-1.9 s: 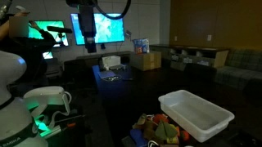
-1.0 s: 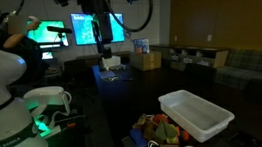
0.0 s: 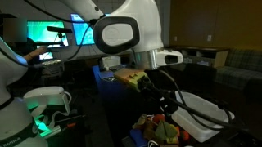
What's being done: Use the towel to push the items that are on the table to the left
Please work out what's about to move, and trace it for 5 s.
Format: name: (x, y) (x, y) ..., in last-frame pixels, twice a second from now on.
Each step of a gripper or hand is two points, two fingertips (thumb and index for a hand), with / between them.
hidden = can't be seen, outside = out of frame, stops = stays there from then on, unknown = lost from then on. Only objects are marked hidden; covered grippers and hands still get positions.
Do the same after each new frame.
hand on the left: (43, 47)/(48, 49) (46, 55)/(51, 57) (49, 63)/(54, 66) (51, 69)/(56, 72) (50, 72)/(55, 74) (46, 71)/(51, 73) (39, 65)/(43, 67) outside outside (33, 61)/(37, 63) (39, 61)/(43, 63)
gripper: (169, 120)/(151, 108) (184, 145)/(165, 129) outside/(175, 145) outside outside outside outside outside outside outside outside

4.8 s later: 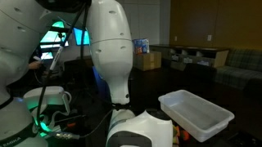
white towel: hidden hidden (117, 145) (121, 144) (123, 139) (122, 129) (120, 119) (119, 116) (117, 119) (114, 127) (123, 134)
green and brown plush toy: hidden (160, 127) (159, 125) (159, 123) (157, 121) (154, 118) stops
red-orange round toy: hidden (162, 119) (161, 118) (161, 116) (161, 114) stops
coiled white cable: hidden hidden hidden (154, 136) (152, 134) (147, 129) (143, 126) stops
hand on the left: (37, 61)/(42, 63) (41, 60)/(45, 62) (46, 61)/(50, 62) (51, 60)/(56, 62) (56, 59)/(61, 61) (60, 58)/(64, 60) (61, 56)/(65, 57) (53, 50)/(57, 51) (42, 44)/(46, 45) (35, 43)/(40, 45) (36, 49)/(41, 51)
gripper: outside outside outside outside (129, 138)/(129, 138) (125, 124)/(125, 124) (121, 113)/(121, 113) (120, 107)/(120, 107) (119, 109)/(119, 109) (111, 112)/(111, 112) (117, 124)/(117, 124)

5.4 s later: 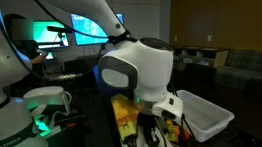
white towel: (145, 140) hidden hidden hidden hidden hidden hidden (133, 138) (129, 132) (121, 121) (118, 115)
hand on the left: (41, 55)/(45, 57) (42, 61)/(46, 63) (42, 67)/(47, 69) (43, 70)/(48, 72) (46, 69)/(51, 71) (49, 67)/(54, 69) (53, 65)/(58, 67) (57, 64)/(61, 66) (59, 63)/(63, 64) (60, 61)/(64, 62) (60, 60)/(64, 61)
gripper: (144, 139)/(144, 139) outside outside outside outside outside outside outside (131, 134)/(131, 134) (123, 123)/(123, 123) (117, 117)/(117, 117)

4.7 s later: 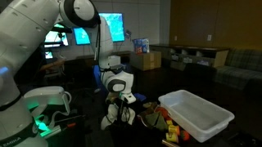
white towel: (118, 116) (118, 115) (119, 117) (122, 127) (127, 138) (130, 143) hidden hidden hidden hidden hidden
hand on the left: (61, 60)/(65, 62) (59, 60)/(63, 61) (56, 59)/(60, 61) (49, 60)/(53, 62) (45, 62)/(49, 64) (45, 64)/(49, 66) (48, 66)/(53, 68) (51, 67)/(56, 69) (53, 67)/(57, 69) (54, 67)/(59, 69) (57, 67)/(61, 68)
gripper: (119, 119)/(119, 119) (117, 117)/(117, 117) (123, 120)/(123, 120) (121, 130)/(121, 130) outside outside outside outside outside outside outside

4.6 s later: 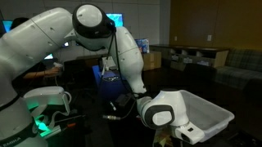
white towel: hidden hidden hidden (154, 138) (143, 133) (134, 123) (129, 117) (127, 114) (126, 115) (127, 122) (131, 134)
green and brown plush toy: hidden hidden hidden (148, 112) (143, 108) (137, 102) (135, 99) stops
yellow dough tub: hidden hidden hidden (168, 126) (163, 120) (158, 116) stops
hand on the left: (55, 67)/(60, 69) (57, 66)/(62, 68) (59, 65)/(63, 67) (61, 64)/(65, 66) (63, 63)/(68, 65) (66, 62)/(70, 63) (67, 61)/(71, 62) (65, 60)/(69, 61) (62, 60)/(66, 62) (56, 61)/(60, 63) (52, 63)/(57, 65)
gripper: outside outside outside (161, 141)/(161, 141) (152, 132)/(152, 132) (142, 122)/(142, 122) (135, 114)/(135, 114) (132, 111)/(132, 111) (134, 112)/(134, 112) (136, 121)/(136, 121) (141, 135)/(141, 135)

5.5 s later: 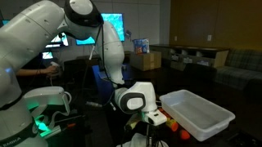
white towel: (142, 143) hidden hidden hidden (188, 145) (183, 142) (170, 137) (157, 130) (149, 123) (141, 116) (134, 110)
orange toy fruit: (185, 134) hidden hidden hidden hidden hidden hidden hidden hidden hidden (155, 104)
yellow dough tub with orange lid: (172, 125) hidden hidden hidden hidden hidden hidden hidden hidden hidden (160, 107)
hand on the left: (52, 66)/(57, 68) (56, 68)/(60, 70) (59, 69)/(64, 70) (61, 68)/(66, 70) (63, 68)/(68, 69) (64, 66)/(69, 68) (66, 65)/(70, 66) (68, 65)/(72, 66) (69, 64)/(73, 65) (70, 63)/(74, 64) (71, 62)/(75, 63)
gripper: outside outside outside outside outside outside (179, 137)/(179, 137) (166, 127)/(166, 127) (156, 120)/(156, 120) (149, 115)/(149, 115) (142, 110)/(142, 109)

